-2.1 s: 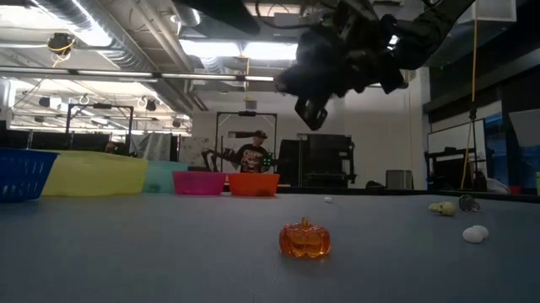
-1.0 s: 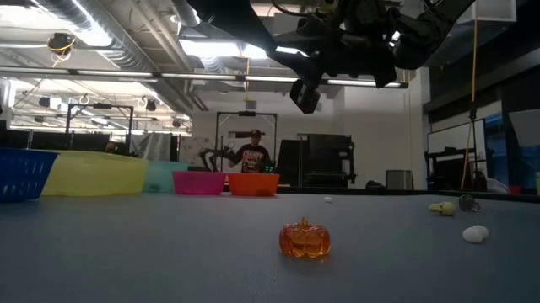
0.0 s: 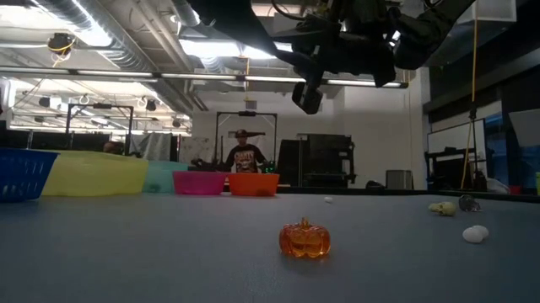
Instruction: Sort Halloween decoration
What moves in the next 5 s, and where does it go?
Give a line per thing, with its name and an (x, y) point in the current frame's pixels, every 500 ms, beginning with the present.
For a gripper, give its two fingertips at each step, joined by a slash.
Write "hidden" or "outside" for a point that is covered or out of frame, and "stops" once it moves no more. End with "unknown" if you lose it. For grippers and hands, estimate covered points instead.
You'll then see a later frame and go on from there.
robot's left gripper: (274, 51)/(276, 51) (274, 52)/(276, 52) (274, 52)/(276, 52) (274, 52)/(276, 53) (274, 52)/(275, 53) (275, 52)/(276, 52) (274, 47)/(275, 46) (179, 92)/(177, 87) (32, 100)/(22, 100) outside (10, 108)/outside
robot's right gripper: (269, 40)/(267, 50) (268, 40)/(267, 50) (266, 44)/(264, 53) (266, 44)/(264, 54) (266, 44)/(265, 54) (268, 38)/(265, 58) (277, 30)/(270, 60) (278, 32)/(272, 61) (278, 32)/(272, 61) (279, 39)/(274, 69) (279, 39)/(274, 69)

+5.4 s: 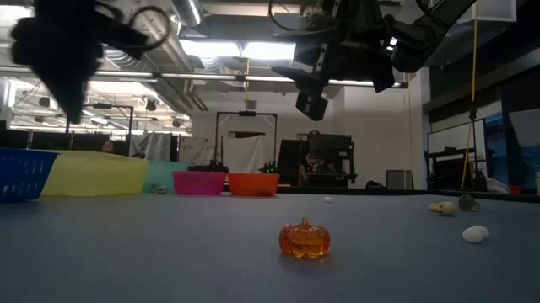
silver skull ring: (159, 190) (159, 190) (159, 190) (159, 190) (159, 190) (159, 190) hidden hidden hidden hidden (174, 192)
robot's left gripper: (73, 117)/(71, 122) (146, 138)/(144, 138) (166, 152)/(167, 152) (172, 153)/(175, 152) (171, 157)/(174, 158) (163, 183)/(165, 184) (160, 190)/(162, 193) (164, 193)/(165, 195) (165, 194)/(166, 195) (165, 197)/(165, 197) (164, 198)/(163, 199)

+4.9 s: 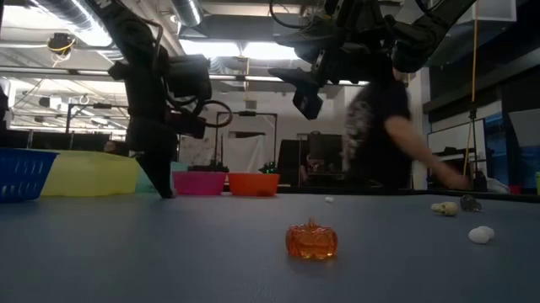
silver skull ring: (170, 194) (187, 184) (203, 175) (208, 158) (145, 113) (27, 88) hidden hidden hidden hidden hidden
robot's left gripper: (164, 198)/(164, 198) (167, 198)/(166, 198) (188, 187)/(188, 187) (213, 159)/(213, 158) (149, 115)/(148, 114) outside outside outside (94, 102)/(95, 93) outside (320, 55)/outside
robot's right gripper: (277, 43)/(270, 71) (277, 43)/(270, 71) (277, 43)/(270, 71) (281, 40)/(273, 68) (291, 25)/(281, 51) (296, 24)/(286, 51) (296, 25)/(286, 52) outside/(291, 11) outside outside outside

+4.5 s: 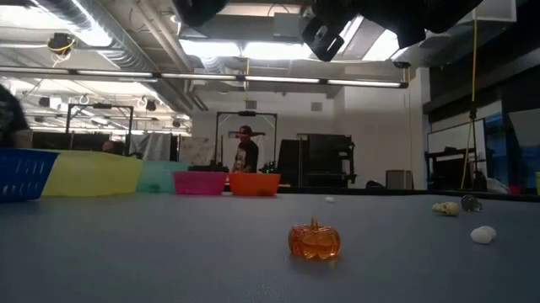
orange translucent pumpkin: (315, 241) (315, 241) (315, 241) (315, 241) (315, 241) (315, 241) (314, 242) (322, 245) (324, 240) (307, 106) hidden
robot's left gripper: outside (320, 55)/outside (343, 159)/(337, 138) (336, 169)/(321, 162) (329, 240)/(311, 255) (329, 241)/(313, 256) (327, 243)/(315, 255) (325, 246)/(316, 254) (326, 243)/(318, 251) (337, 107)/(332, 94) outside
robot's right gripper: outside outside outside outside/(298, 10) outside/(298, 10) outside/(299, 15) outside/(299, 15) outside/(299, 15) outside/(299, 15) outside/(301, 13) outside/(303, 10)

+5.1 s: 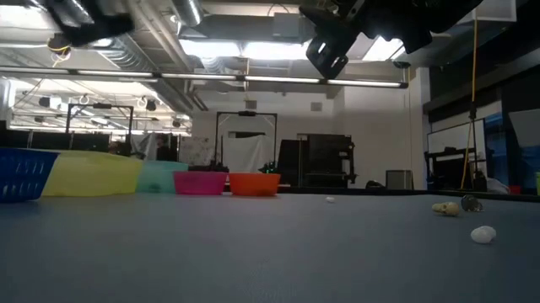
robot's left gripper: outside outside outside outside outside (63, 43)/outside (164, 74)/(163, 51) (203, 68)/(203, 47) stops
robot's right gripper: outside/(303, 10) outside/(303, 11) outside/(303, 11) outside/(307, 7) outside/(306, 8) outside/(333, 35) outside/(385, 35) (449, 36)/(409, 67) (496, 134)/(439, 147) (523, 227)/(457, 221) (518, 242)/(449, 233)

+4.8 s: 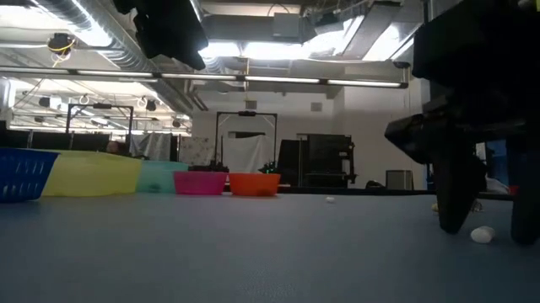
small white skull: (483, 235) (481, 234) (479, 234) (473, 233) (472, 233) (458, 194) hidden hidden hidden hidden hidden
robot's left gripper: (205, 68)/(204, 47) (205, 68)/(204, 47) (205, 68)/(204, 47) (205, 68)/(204, 47) (205, 68)/(204, 47) (205, 68)/(204, 47) (233, 40)/(232, 13) (241, 52)/(253, 27) (244, 63)/(259, 39) (241, 66)/(258, 42) (242, 63)/(258, 38)
robot's right gripper: (515, 242)/(448, 233) (525, 244)/(453, 234) (500, 240)/(469, 236) (491, 239)/(478, 238) (489, 239)/(480, 238) (466, 198)/(456, 198) (311, 127)/(310, 126) (260, 79)/(260, 79) (255, 68)/(256, 68) (253, 60)/(254, 60) (253, 58)/(254, 58)

